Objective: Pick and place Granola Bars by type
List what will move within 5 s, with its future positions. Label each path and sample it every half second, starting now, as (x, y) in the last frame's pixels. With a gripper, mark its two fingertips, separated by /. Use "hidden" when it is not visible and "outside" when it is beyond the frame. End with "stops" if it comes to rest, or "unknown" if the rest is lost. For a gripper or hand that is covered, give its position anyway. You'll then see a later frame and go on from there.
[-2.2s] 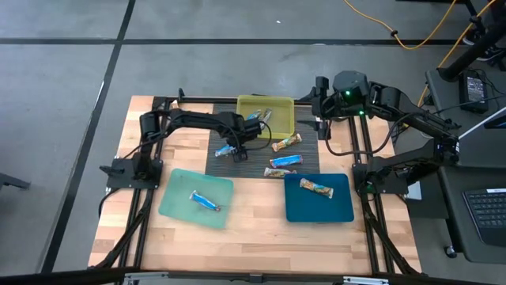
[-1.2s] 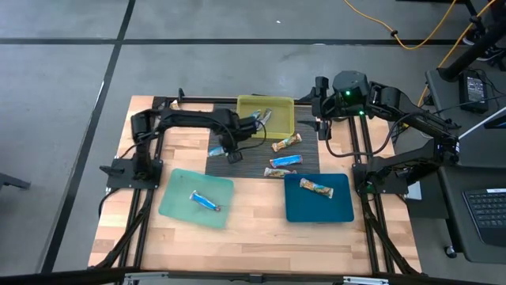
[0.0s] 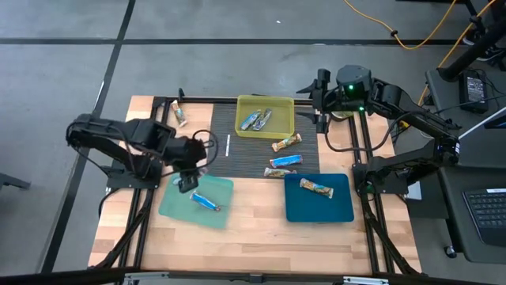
blue granola bar with silver ends: (190, 176) (188, 186) (188, 192) stops
robot's left gripper: (199, 173)/(199, 174) (201, 181)/(201, 181) (196, 186)/(196, 187) (195, 188)/(195, 189) (193, 184)/(196, 190) (210, 151)/(215, 157) (197, 117)/(204, 119) (183, 118)/(191, 119) (178, 113)/(189, 114) (177, 116)/(188, 117) (176, 117)/(187, 118)
robot's right gripper: (296, 113)/(297, 94) (296, 113)/(297, 94) (296, 113)/(297, 94) (296, 113)/(297, 94) (296, 113)/(298, 94) (295, 104)/(298, 84) (292, 97)/(296, 77) (292, 97)/(296, 77) (296, 87)/(303, 68) (299, 81)/(306, 63) (300, 82)/(306, 63)

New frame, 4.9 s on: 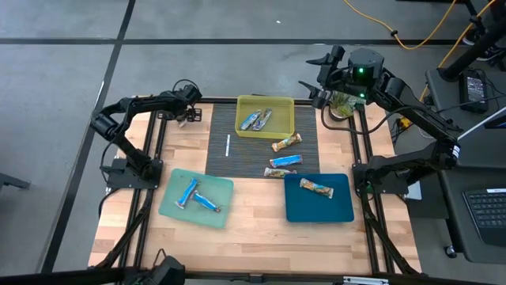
teal and orange granola bar: (179, 113) (179, 115) (182, 118) (195, 106) (208, 94) (221, 77) (238, 93) (247, 95) (247, 101) (244, 101) (248, 103)
robot's left gripper: (175, 117)/(187, 118) (178, 120)/(185, 121) (184, 127)/(187, 127) (191, 130)/(191, 130) (207, 106)/(207, 106) (216, 91)/(216, 91) (232, 106)/(232, 106) (240, 109)/(240, 109) (238, 113)/(238, 113) stops
robot's right gripper: (300, 82)/(306, 63) (300, 82)/(306, 63) (300, 82)/(306, 63) (301, 81)/(307, 62) (301, 83)/(307, 64) (301, 83)/(307, 64) (299, 92)/(302, 73) (281, 99)/(281, 81) (265, 102)/(261, 86) (253, 104)/(248, 89) (247, 108)/(242, 93)

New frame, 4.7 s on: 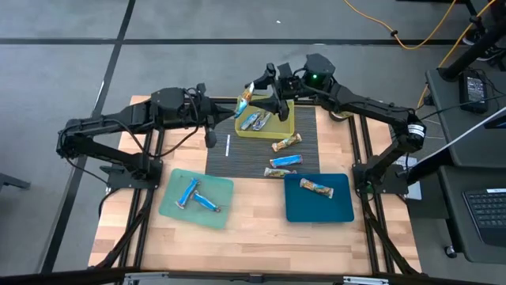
teal and orange granola bar: (244, 101) (251, 105) (251, 106) (251, 107) (251, 108) (288, 118) (324, 146) (320, 171) (316, 193) (315, 200) (315, 199)
robot's left gripper: (235, 113)/(235, 113) (239, 116)/(239, 116) (239, 115)/(239, 115) (239, 115)/(239, 115) (230, 101)/(232, 110) (227, 98)/(231, 111) (230, 100)/(233, 112) (230, 105)/(232, 116) (229, 111)/(231, 122) stops
robot's right gripper: (250, 102)/(246, 87) (247, 109)/(242, 94) (246, 107)/(243, 98) (245, 105)/(244, 100) (246, 105)/(244, 101) (278, 122)/(276, 118) (312, 151)/(311, 148) (309, 170)/(309, 167) (304, 194)/(304, 191) (310, 202)/(311, 199) (305, 200)/(309, 193)

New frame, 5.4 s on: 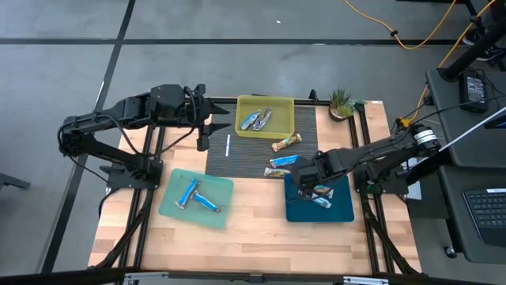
green and pink granola bar: (280, 173) (280, 173) (280, 173) (280, 173) (280, 173) (280, 169) (279, 161) (279, 152) (266, 119) (259, 114) (249, 131)
robot's left gripper: (230, 114)/(231, 124) (231, 123)/(232, 133) (246, 140)/(246, 148) (260, 150)/(259, 157) (266, 163)/(264, 175) (273, 166)/(271, 177) (270, 173)/(270, 177) (270, 154)/(269, 156) (255, 121)/(256, 123) (247, 120)/(247, 122) (242, 132)/(243, 134)
robot's right gripper: (301, 186)/(308, 173) (296, 177)/(303, 165) (298, 162)/(305, 149) (306, 151)/(313, 137) (307, 153)/(312, 139) (307, 154)/(312, 140) (307, 155)/(312, 140) (307, 153)/(312, 138) (307, 150)/(313, 136) (301, 146)/(306, 131) (300, 140)/(305, 125)

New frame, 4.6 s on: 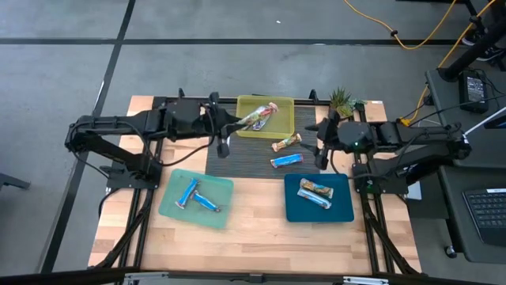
green and pink granola bar: (258, 115) (247, 135) (215, 169) (211, 183) (210, 190) stops
robot's left gripper: (247, 122)/(247, 123) (238, 140)/(238, 141) (204, 173)/(204, 174) (202, 183)/(202, 184) (204, 193)/(204, 194) (200, 191)/(200, 192) (199, 192)/(200, 198) (219, 169)/(220, 176) (252, 147)/(253, 154) (273, 146)/(273, 153) (277, 154)/(278, 163)
robot's right gripper: (300, 145)/(305, 130) (300, 141)/(305, 126) (301, 138)/(305, 122) stops

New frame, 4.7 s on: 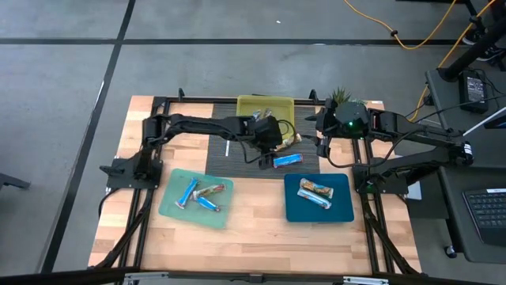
wide blue granola bar: (286, 160) (287, 159) (287, 159) (288, 158) (288, 146) (289, 133) (258, 145) (230, 159) (200, 183) (185, 194) (181, 194)
robot's left gripper: (276, 149)/(277, 156) (279, 155)/(280, 163) (281, 157)/(282, 165) (280, 156)/(282, 164) (283, 152)/(283, 153) (280, 135)/(281, 135) (245, 146)/(245, 147) (220, 161)/(220, 161) (191, 184)/(192, 185) (180, 199)/(181, 199) (174, 195)/(175, 195)
robot's right gripper: (302, 136)/(305, 120) (302, 136)/(305, 121) (302, 137)/(304, 121) (302, 138)/(304, 122) (302, 138)/(304, 122) (302, 138)/(304, 122) (301, 136)/(303, 120) (298, 124)/(302, 109) (296, 121)/(301, 104) stops

